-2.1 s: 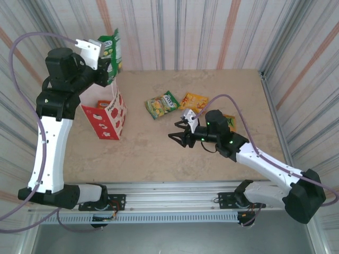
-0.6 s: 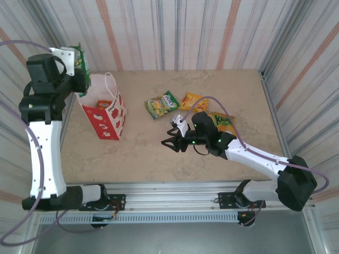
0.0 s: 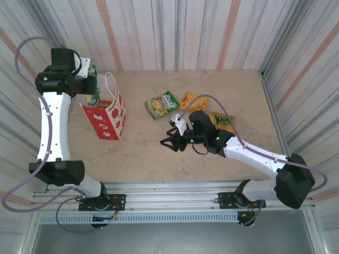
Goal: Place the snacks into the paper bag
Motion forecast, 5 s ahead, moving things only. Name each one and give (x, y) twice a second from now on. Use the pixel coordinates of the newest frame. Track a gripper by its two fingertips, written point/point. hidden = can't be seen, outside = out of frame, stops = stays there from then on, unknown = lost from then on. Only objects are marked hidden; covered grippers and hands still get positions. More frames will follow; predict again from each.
green candy packet: (93, 86) (96, 96) (102, 108) hidden hidden (102, 108) stops
orange Krax snack packet: (222, 129) (222, 129) (222, 129) (222, 129) (222, 129) (220, 129) (212, 132) (206, 137) stops
robot's left gripper: (90, 86)/(92, 86) (85, 84)/(95, 85) (102, 92)/(112, 94) (141, 123)/(149, 126) (169, 128)/(176, 131) (170, 127)/(177, 129) (170, 128)/(177, 131) (173, 134)/(180, 136) (178, 140)/(185, 141) (184, 139)/(192, 140) (187, 139)/(197, 139)
robot's right gripper: (161, 143)/(167, 134) (161, 143)/(168, 134) (168, 127)/(177, 123) (208, 119)/(219, 122) (224, 122)/(235, 127) (215, 127)/(223, 129) (200, 134)/(209, 136) (205, 125)/(216, 128) (212, 129)/(221, 133) (203, 137)/(213, 142) (210, 131)/(218, 135)

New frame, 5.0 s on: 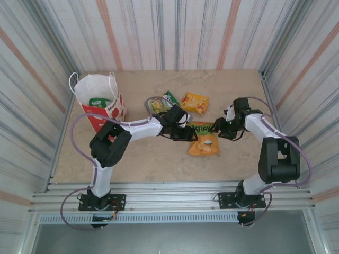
orange Krax snack packet: (203, 138) (203, 138) (200, 138) (184, 114) (144, 79) (104, 63) (91, 65) (97, 81) (100, 83) (102, 83) (103, 89)
robot's left gripper: (187, 139)/(197, 139) (191, 140)/(199, 140) (193, 140)/(194, 140) (185, 122)/(185, 122) (132, 82)/(132, 82) (87, 63)/(87, 63) (83, 87)/(83, 87) (91, 89)/(92, 89) (94, 91)/(94, 91) (94, 84)/(94, 84) (94, 94)/(95, 94)
robot's right gripper: (210, 131)/(218, 135) (207, 136)/(214, 140) (208, 131)/(216, 135) (213, 121)/(222, 123) (200, 125)/(208, 125) (192, 126)/(201, 126) (190, 128)/(199, 128) (189, 129)/(197, 128) (187, 130)/(196, 129) stops

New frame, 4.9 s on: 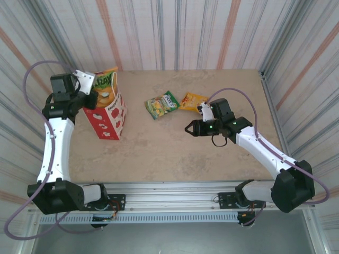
orange Krax snack packet: (103, 88) (102, 94) (103, 97) (103, 97) (103, 97) (103, 97) (110, 99) (139, 107) stops
red and white paper bag: (104, 110) (104, 110) (104, 110) (104, 110) (104, 110) (104, 110) (111, 112) (141, 118) (140, 118) stops
robot's left gripper: (94, 93)/(95, 93) (86, 96)/(96, 97) (85, 90)/(95, 91) (94, 94)/(104, 94) (106, 89)/(115, 90) (110, 85)/(117, 86) (125, 86)/(125, 86) (133, 83)/(140, 85) (127, 85)/(135, 87) (122, 94)/(130, 95) (117, 101)/(126, 102)
robot's right gripper: (186, 130)/(194, 130) (185, 130)/(194, 129) (182, 129)/(191, 128) (176, 126)/(185, 126) (167, 123)/(176, 122) (162, 114)/(171, 116) (162, 110)/(172, 115) (166, 111)/(174, 117) (168, 105)/(175, 112) (171, 104)/(173, 106) (173, 96)/(174, 97)

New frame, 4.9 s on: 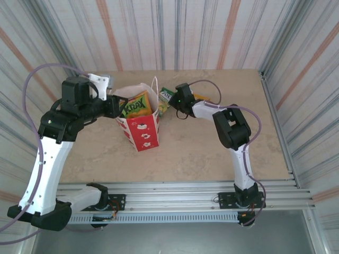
green Fox's candy packet: (162, 102) (171, 89) (174, 72) (168, 66) (149, 68) (132, 75) (131, 89) (133, 96) (145, 116) (143, 116) (142, 116)
robot's left gripper: (118, 100)/(127, 101) (106, 106)/(117, 104) (108, 107)/(120, 105) (111, 104)/(122, 102) (116, 98)/(116, 98) (117, 98)/(117, 98) (117, 97)/(117, 97) (117, 97)/(117, 97) (116, 97)/(116, 97) (109, 98)/(118, 98) (107, 107)/(118, 106)
robot's right gripper: (173, 101)/(173, 101) (176, 81)/(177, 81) (176, 64)/(177, 64) (173, 56)/(173, 56) (161, 56)/(161, 55) (134, 64)/(135, 63) (129, 80)/(129, 79) (131, 86)/(132, 85) (136, 88)/(141, 84) (158, 91)/(166, 88) (193, 104)/(202, 108)

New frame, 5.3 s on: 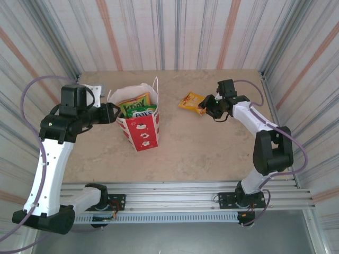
small yellow snack packet: (194, 104) (194, 104) (201, 110) (208, 115) (214, 121) (217, 123) (217, 123) (217, 123) (216, 122) (209, 108) (198, 85)
robot's right gripper: (199, 106)/(206, 112) (197, 109)/(203, 115) (199, 108)/(203, 113) (203, 106)/(203, 106) (202, 81)/(202, 81) (209, 97)/(217, 100) (223, 116)/(232, 122) (221, 116)/(231, 119) (221, 122)/(228, 125) (223, 124)/(224, 124) (221, 95)/(222, 95)

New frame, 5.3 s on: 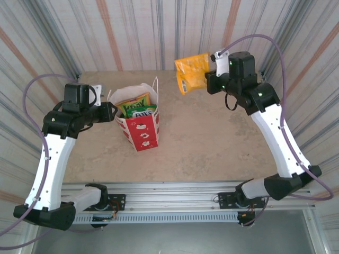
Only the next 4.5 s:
orange Krax snack packet: (136, 110) (136, 110) (136, 110) (137, 109) (137, 108) (137, 108) (139, 107) (156, 107) (172, 107) (174, 108)
small yellow snack packet: (193, 73) (144, 75) (135, 94) (140, 106) (143, 111) (144, 111) (145, 110) (161, 109) (176, 111) (179, 113)
red and white paper bag: (138, 118) (138, 118) (138, 118) (139, 117) (139, 117) (140, 117) (141, 116) (157, 115) (172, 116) (174, 117)
robot's left gripper: (108, 111)/(116, 110) (101, 105)/(110, 103) (107, 99)/(107, 99) (109, 98)/(110, 98) (110, 97)/(110, 97) (111, 97)/(111, 97) (112, 98)/(112, 98) (127, 91)/(127, 91) (140, 93)/(148, 93) (112, 98)/(121, 96)
robot's right gripper: (207, 76)/(208, 75) (156, 74)/(157, 73) (142, 87)/(142, 86) (143, 99)/(143, 91) (142, 95)/(146, 82) (161, 78)/(170, 75) (155, 84)/(160, 84) (170, 78)/(170, 78) (190, 86)/(201, 87) (220, 94)/(229, 96)

